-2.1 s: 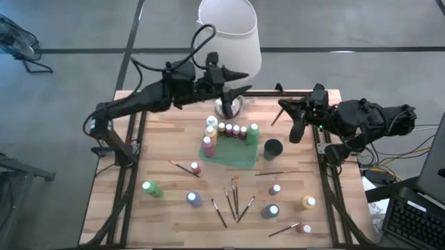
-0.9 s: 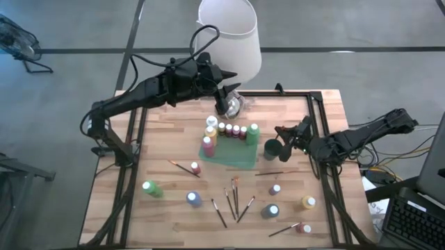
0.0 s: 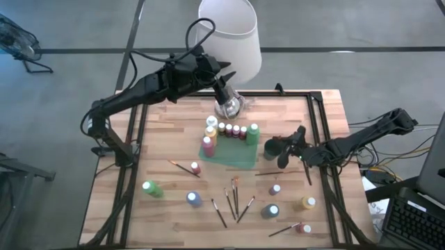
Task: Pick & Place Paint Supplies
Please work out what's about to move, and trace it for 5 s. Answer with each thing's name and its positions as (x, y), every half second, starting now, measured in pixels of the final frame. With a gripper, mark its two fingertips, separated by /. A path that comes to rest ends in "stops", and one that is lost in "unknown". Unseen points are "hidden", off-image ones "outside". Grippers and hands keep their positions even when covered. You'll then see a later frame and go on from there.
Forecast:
robot's left gripper: (229, 63)/(234, 71) (229, 63)/(234, 71) (229, 63)/(234, 71) (229, 63)/(234, 71) (229, 63)/(234, 71) (230, 66)/(234, 74) (231, 76)/(235, 84) stops
robot's right gripper: (272, 138)/(272, 138) (272, 140)/(272, 140) (269, 142)/(272, 137) (282, 143)/(286, 135) (303, 160)/(305, 155) (296, 171)/(296, 165) (295, 173)/(296, 164) (292, 176)/(292, 166) (290, 177)/(291, 169) (290, 176)/(290, 171) (290, 173)/(290, 173)

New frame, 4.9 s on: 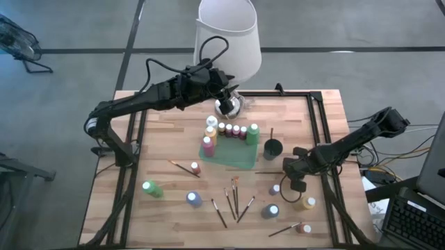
long thin paintbrush: (275, 173) (276, 167) (286, 157) (278, 146) (268, 127) (253, 120) (231, 125) (227, 130) (224, 134) stops
robot's left gripper: (233, 76)/(237, 83) (233, 77)/(237, 85) (233, 77)/(237, 84) (235, 81)/(239, 89) (236, 96)/(238, 103) (233, 119)/(233, 121) (229, 124)/(228, 124) (227, 126)/(226, 126) (228, 126)/(227, 126) (231, 127)/(228, 127) (231, 128)/(228, 128)
robot's right gripper: (290, 174)/(290, 173) (292, 171)/(292, 171) (309, 160)/(309, 160) (299, 146)/(299, 146) (286, 130)/(286, 130) (273, 110)/(273, 110) (256, 107)/(256, 107) (253, 110)/(253, 110) (250, 115)/(250, 115) (246, 114)/(246, 114) (243, 113)/(243, 113)

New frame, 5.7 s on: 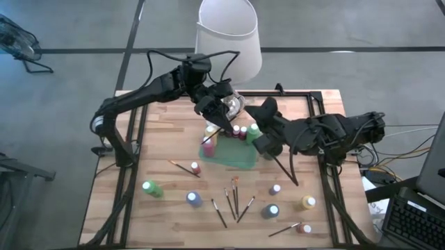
long thin paintbrush: (222, 128) (225, 122) (243, 98) (256, 103) (257, 106) (260, 105) (262, 105) (264, 105) (273, 109) (274, 122) (274, 134)
robot's left gripper: (230, 131)/(230, 131) (233, 126)/(232, 126) (254, 93)/(254, 93) (267, 93)/(267, 94) (269, 99)/(269, 99) (271, 102)/(271, 102) (271, 102)/(271, 103) (271, 102)/(271, 104) (246, 80)/(248, 91) (223, 77)/(225, 86) (216, 76)/(219, 85)
robot's right gripper: (247, 107)/(247, 107) (254, 99)/(254, 97) (281, 109)/(284, 97) (268, 113)/(271, 99) (270, 102)/(274, 89) (265, 98)/(269, 86) (261, 96)/(263, 91) (262, 94)/(262, 93) (275, 99)/(275, 99) (277, 116)/(277, 116) (277, 125)/(277, 125)

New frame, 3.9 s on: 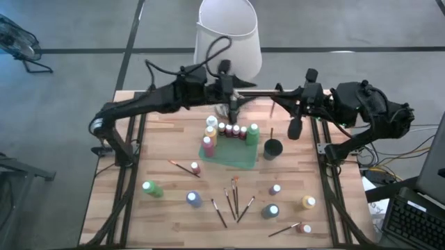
long thin paintbrush: (273, 106) (273, 119) (274, 132) (273, 142) (271, 146) (269, 148) stops
robot's left gripper: (254, 84)/(256, 96) (225, 75)/(228, 84) (217, 78)/(219, 87) (215, 74)/(218, 83) (212, 69)/(216, 78) (212, 69)/(216, 78) (213, 71)/(217, 79) (213, 71)/(217, 79) (213, 72)/(217, 80) (215, 76)/(219, 84) (216, 78)/(219, 86)
robot's right gripper: (272, 96)/(272, 96) (277, 114)/(277, 114) (277, 123)/(277, 123) (274, 132)/(274, 132) (271, 139)/(272, 139) (271, 144)/(272, 142) (269, 148)/(273, 140) (271, 137)/(277, 126) (285, 130)/(288, 116) (295, 174)/(296, 166) (315, 200)/(316, 195)

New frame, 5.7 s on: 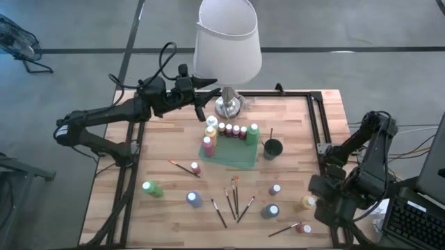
yellow paint bottle: (305, 203) (305, 203) (305, 203) (304, 204) (301, 189) (298, 174) (291, 160) (269, 147) (252, 140) (250, 142) (250, 144)
robot's right gripper: (317, 204)/(320, 193) (311, 208)/(314, 196) (309, 206)/(312, 197) (309, 205)/(310, 200) (310, 204)/(312, 199) (314, 181)/(317, 176) (301, 160)/(303, 155) (275, 145)/(276, 140) (258, 136)/(258, 131) (253, 139)/(254, 134) (253, 144)/(254, 139)

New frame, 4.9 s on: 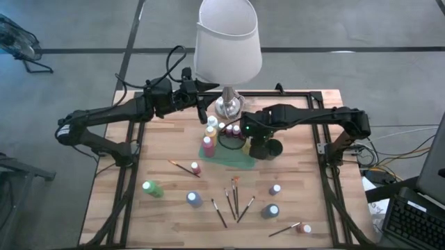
robot's left gripper: (218, 84)/(222, 92) (218, 85)/(222, 92) (218, 85)/(222, 93) (218, 85)/(222, 93) (217, 86)/(220, 94) (217, 86)/(220, 94) (219, 90)/(222, 97) (209, 91)/(211, 99) (206, 90)/(208, 98) (208, 94)/(210, 103) (210, 100)/(211, 108)
robot's right gripper: (252, 143)/(253, 138) (252, 142)/(253, 137) (252, 141)/(253, 133) (255, 137)/(259, 127) (259, 146)/(260, 139) (267, 163)/(267, 160) (282, 186)/(282, 186) (297, 211)/(297, 210) (289, 216)/(288, 209) (277, 218)/(276, 205) (274, 223)/(274, 207)

